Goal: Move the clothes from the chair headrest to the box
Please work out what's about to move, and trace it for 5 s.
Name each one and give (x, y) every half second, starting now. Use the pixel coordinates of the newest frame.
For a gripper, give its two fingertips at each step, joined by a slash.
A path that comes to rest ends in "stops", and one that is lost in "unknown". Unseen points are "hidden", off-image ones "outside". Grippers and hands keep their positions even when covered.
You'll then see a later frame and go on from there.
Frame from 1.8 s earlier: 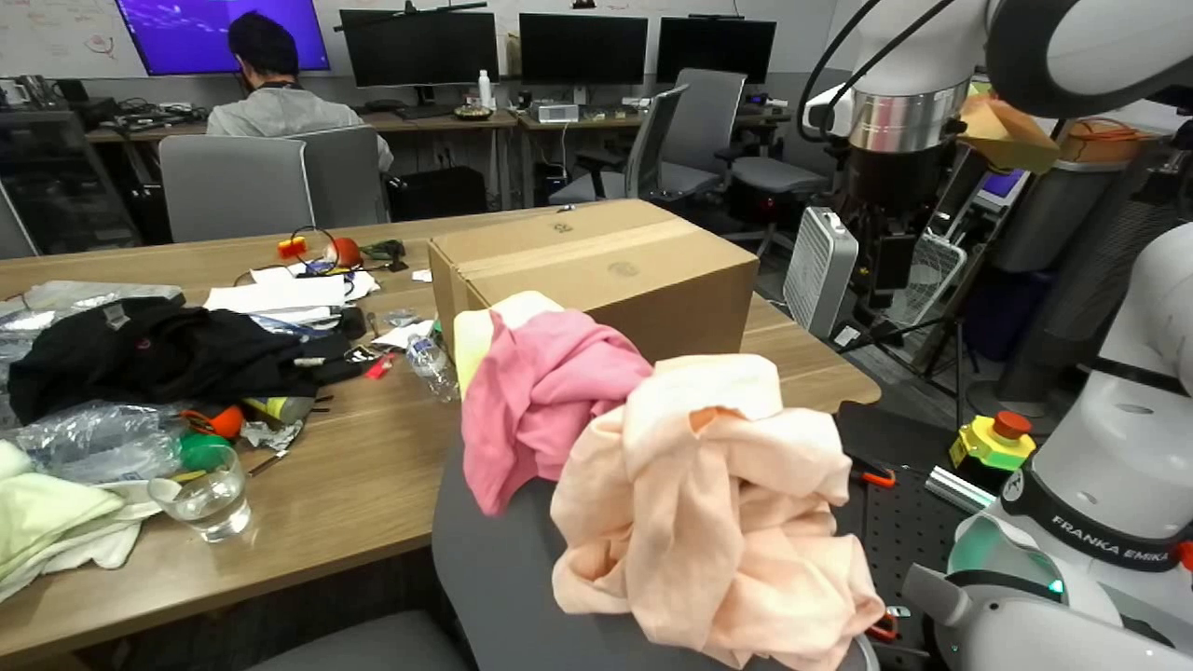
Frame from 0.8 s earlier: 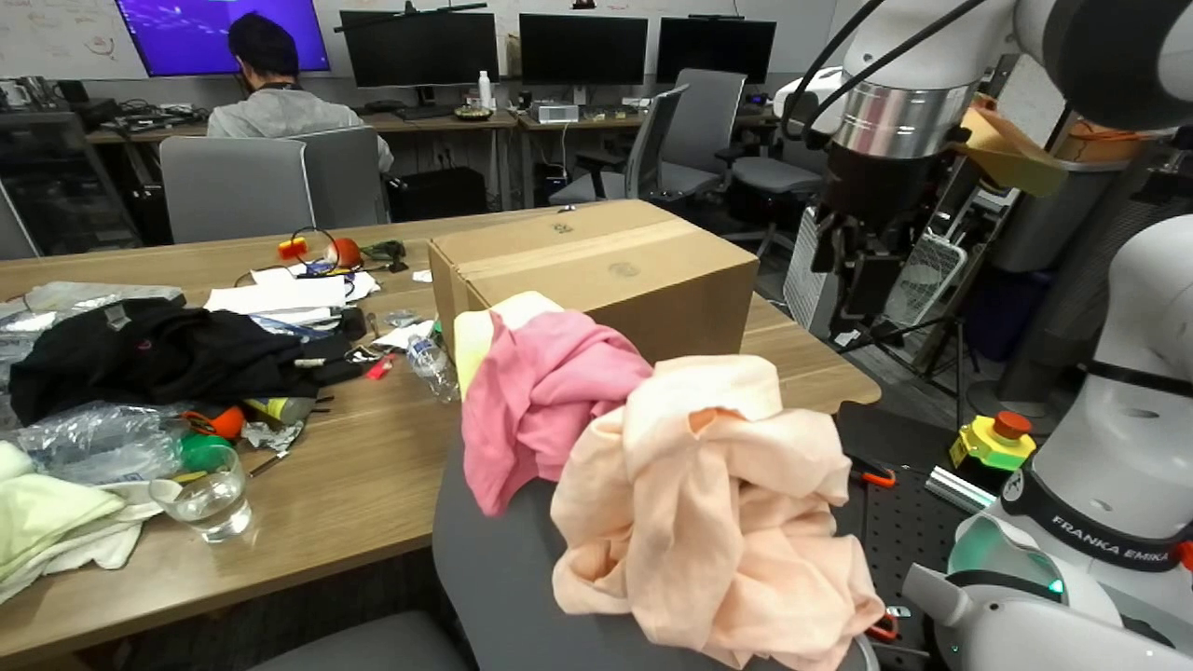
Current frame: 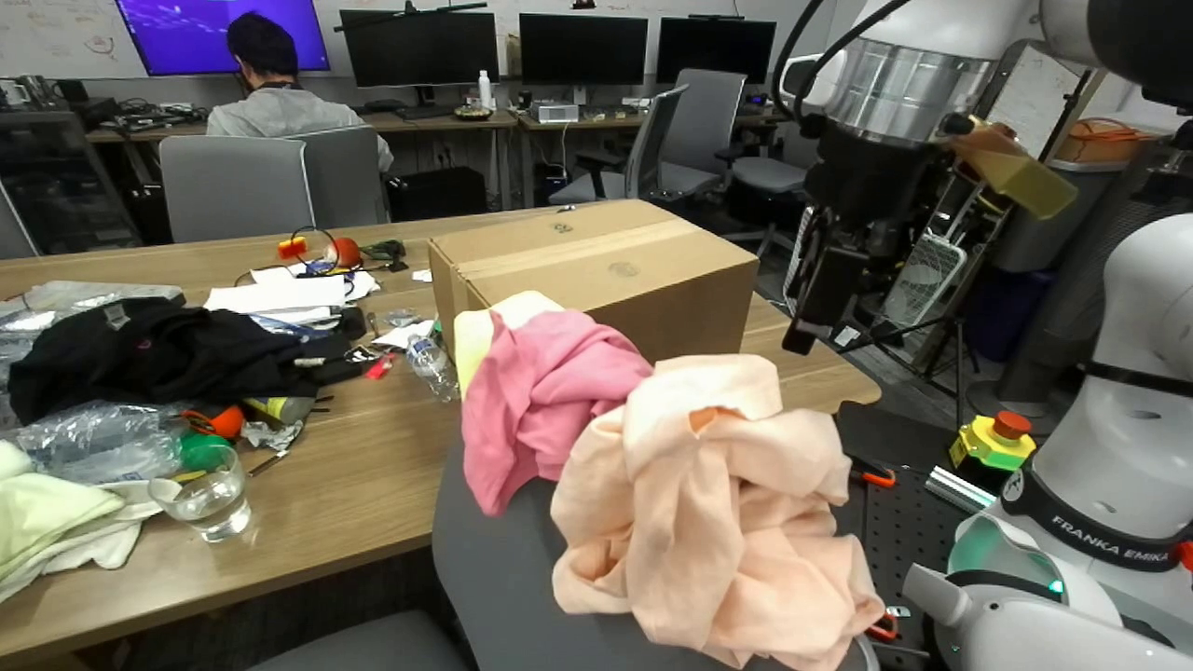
peach cloth: (710, 514) (710, 514) (710, 514) (708, 516) (705, 519) (704, 521) (703, 522) (703, 519) (699, 496) (680, 402) (652, 268)
gripper: (797, 300)/(795, 349) (789, 318)/(791, 368) (805, 340)/(833, 402) (776, 352)/(806, 428) (757, 379)/(787, 466) (770, 408)/(813, 508) (771, 431)/(815, 535) (767, 461)/(787, 514) (761, 438)/(765, 451) (746, 320)/(751, 329) (690, 165)/(691, 169)

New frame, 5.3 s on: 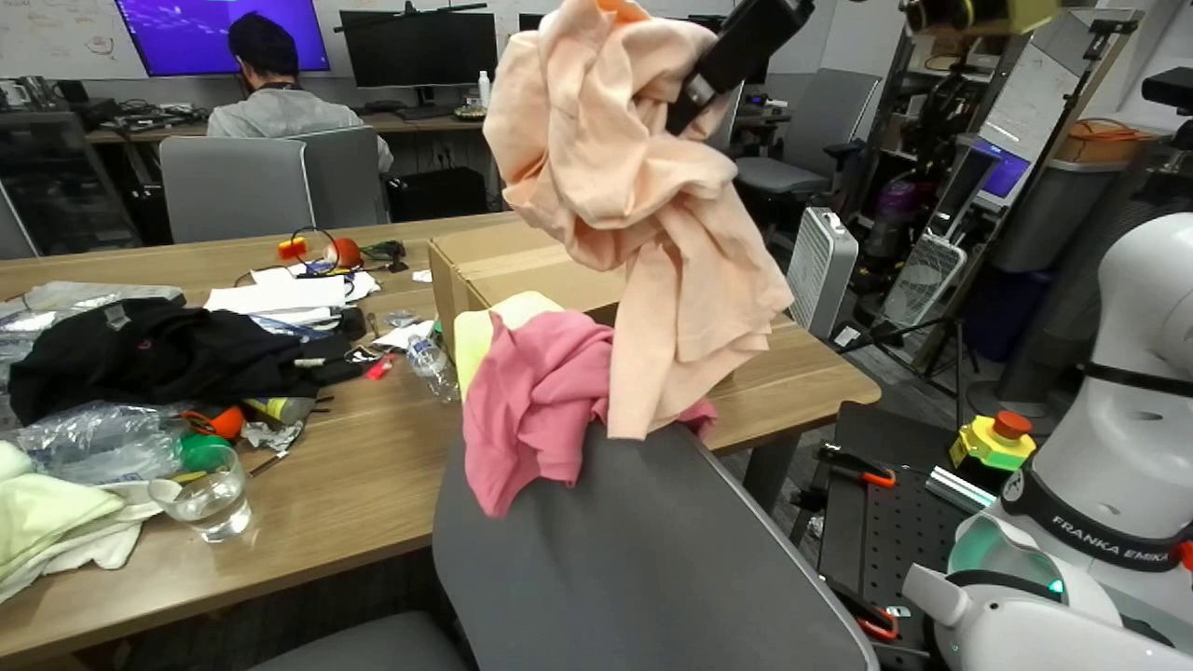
peach cloth: (638, 196) (614, 174) (610, 154) (633, 161) (633, 219) (632, 237) stops
gripper: (667, 125)/(666, 128) (634, 128)/(630, 132) (644, 118)/(638, 122) (668, 87)/(657, 95) (690, 75)/(656, 105) (693, 123)/(669, 171) (702, 159)/(704, 215) (696, 204)/(714, 263) (690, 257)/(718, 324) (682, 288)/(702, 358) (676, 300)/(687, 372)

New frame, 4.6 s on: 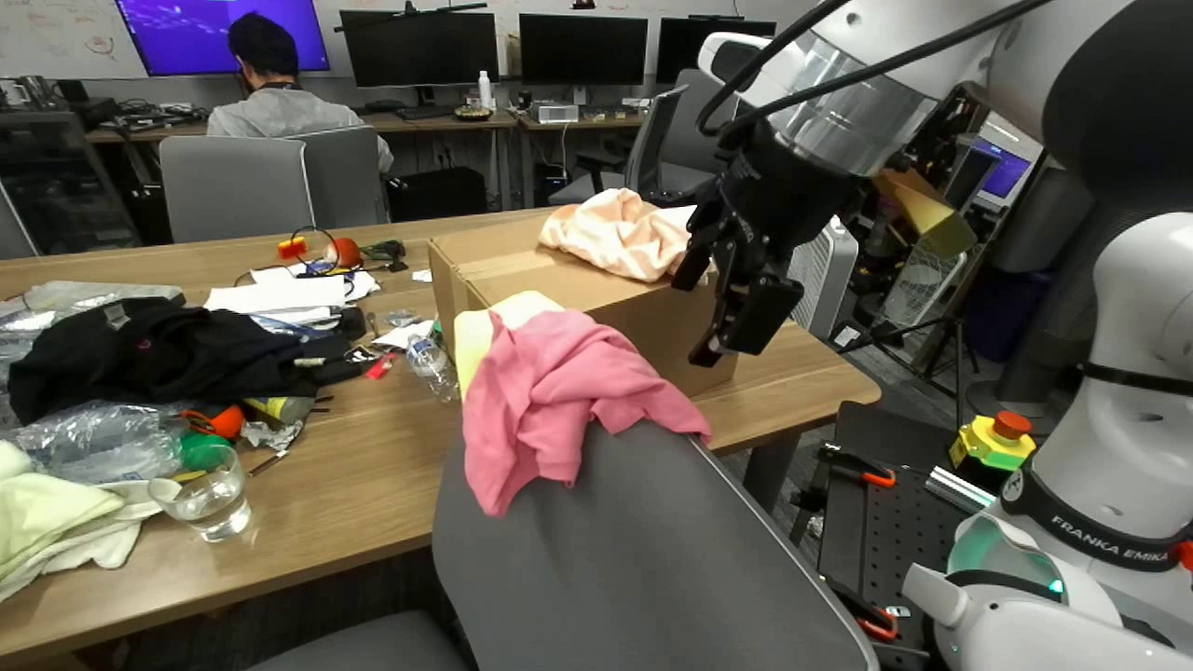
pink cloth: (565, 397) (565, 397) (565, 397) (565, 397) (565, 397) (565, 397) (564, 397) (562, 396) (565, 383) (578, 338) (591, 293)
gripper: (681, 291)/(698, 361) (676, 304)/(686, 376) (681, 326)/(693, 407) (685, 344)/(698, 431) (675, 351)/(682, 437) (658, 348)/(657, 431) (650, 356)/(647, 427) (641, 381)/(639, 405) (630, 366)/(630, 370) (623, 267)/(622, 270) (623, 212)/(622, 214)

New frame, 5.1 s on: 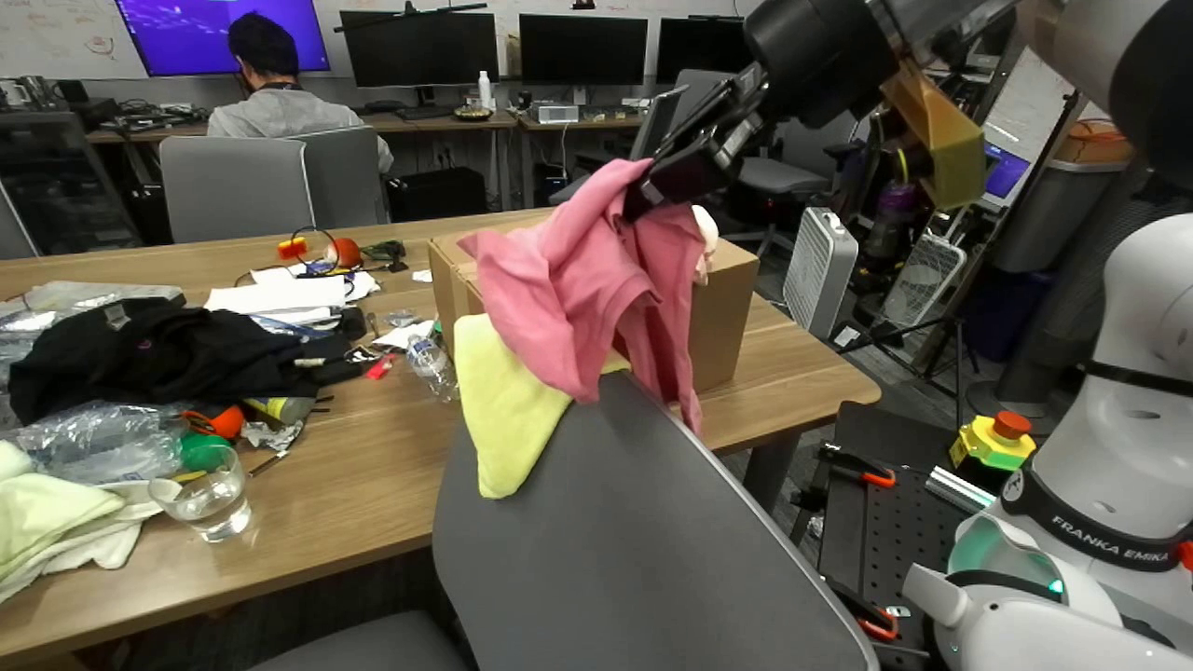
pink cloth: (593, 287) (587, 241) (579, 152) (577, 134) (589, 129) (589, 170) (589, 211) (589, 222) stops
gripper: (623, 209)/(622, 212) (615, 157)/(614, 158) (606, 80)/(603, 81) (599, 62)/(597, 64) (606, 51)/(603, 53) (612, 47)/(585, 67) (619, 38)/(575, 86) (620, 85)/(596, 143) (631, 132)/(629, 187) (641, 164)/(655, 217) (650, 214)/(677, 273)

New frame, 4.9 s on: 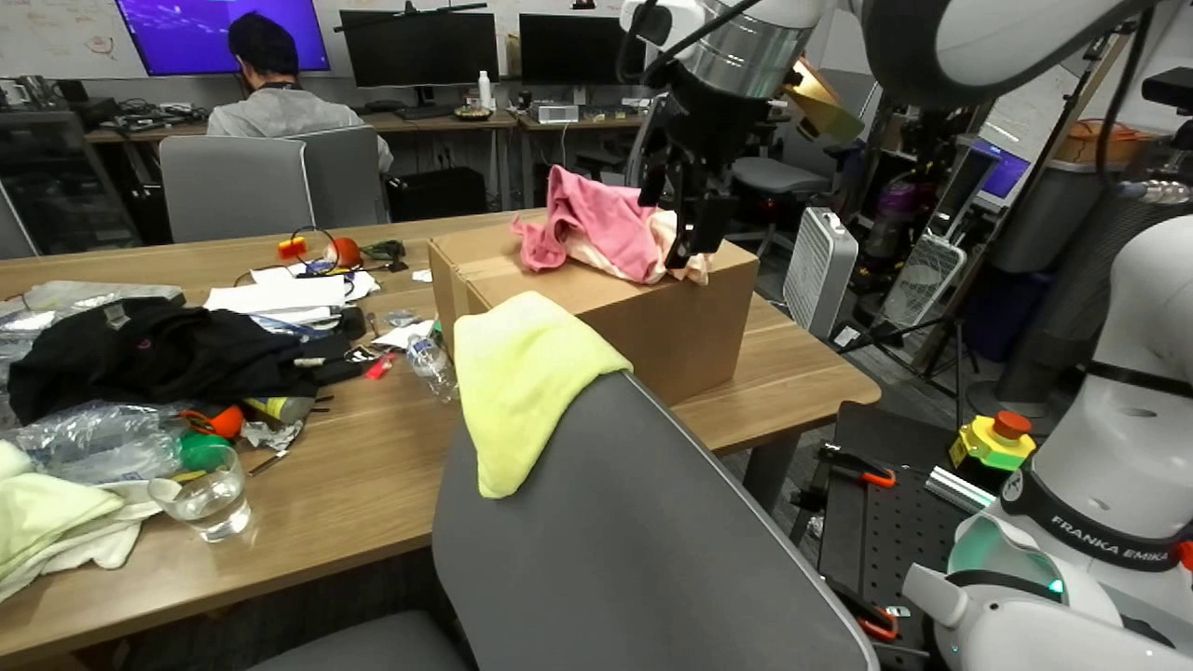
yellow cloth: (526, 380) (526, 380) (526, 380) (526, 380) (526, 380) (526, 380) (525, 380) (522, 380) (517, 382) (517, 345) (529, 260)
gripper: (648, 207)/(673, 265) (664, 249)/(697, 315) (661, 283)/(693, 360) (630, 308)/(656, 392) (600, 298)/(617, 385) (593, 301)/(607, 389) (590, 316)/(601, 402) (576, 340)/(580, 379) (571, 345)/(572, 353) (551, 292)/(551, 299) (524, 142)/(522, 147)

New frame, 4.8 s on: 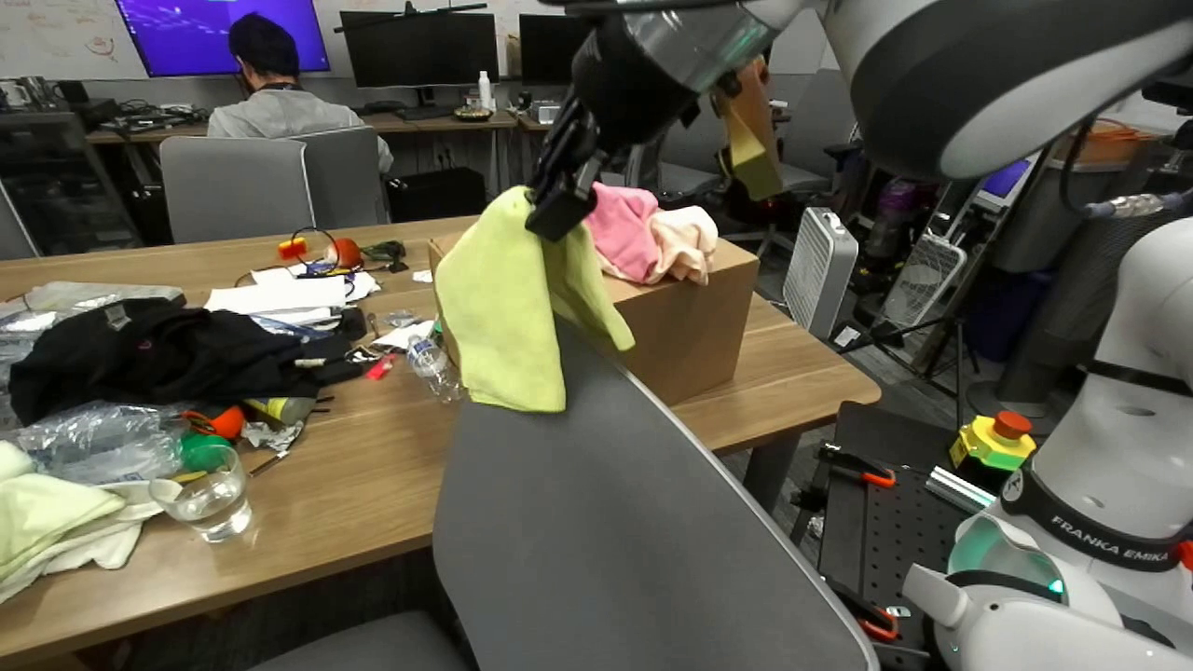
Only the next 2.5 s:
yellow cloth: (520, 298) (543, 203) (566, 151) (573, 187) (555, 244) (555, 244)
gripper: (527, 201)/(526, 208) (541, 86)/(538, 91) (573, 59)/(570, 63) (597, 59)/(582, 77) (636, 80)/(611, 124) (761, 102)/(765, 143)

